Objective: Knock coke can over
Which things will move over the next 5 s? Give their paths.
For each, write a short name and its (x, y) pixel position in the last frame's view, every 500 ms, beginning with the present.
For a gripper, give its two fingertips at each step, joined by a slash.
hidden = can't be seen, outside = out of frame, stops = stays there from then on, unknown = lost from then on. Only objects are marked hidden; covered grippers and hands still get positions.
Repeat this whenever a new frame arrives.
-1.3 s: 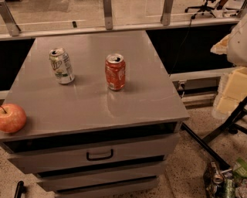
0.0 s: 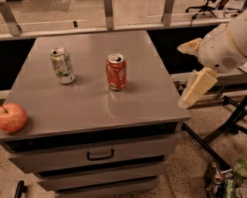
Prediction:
red coke can: (115, 72) (115, 72) (115, 72) (115, 72) (115, 72) (112, 75) (109, 75) (113, 69) (123, 69) (132, 75) (132, 80)
robot gripper: (178, 48)/(182, 106) (162, 47)/(165, 100) (145, 46)/(149, 94) (130, 46)/(133, 90) (119, 51)/(121, 91) (108, 59)/(107, 88) (103, 62)/(101, 82) (106, 58)/(104, 76) (116, 60)/(115, 78) (125, 67)/(126, 85) (128, 67)/(130, 91)

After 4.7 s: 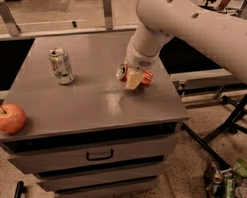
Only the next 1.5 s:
red coke can: (135, 76) (131, 82) (127, 88) (125, 92)
robot gripper: (128, 69)/(129, 88) (128, 66)/(131, 93) (128, 63)/(132, 99) (127, 61)/(133, 102)

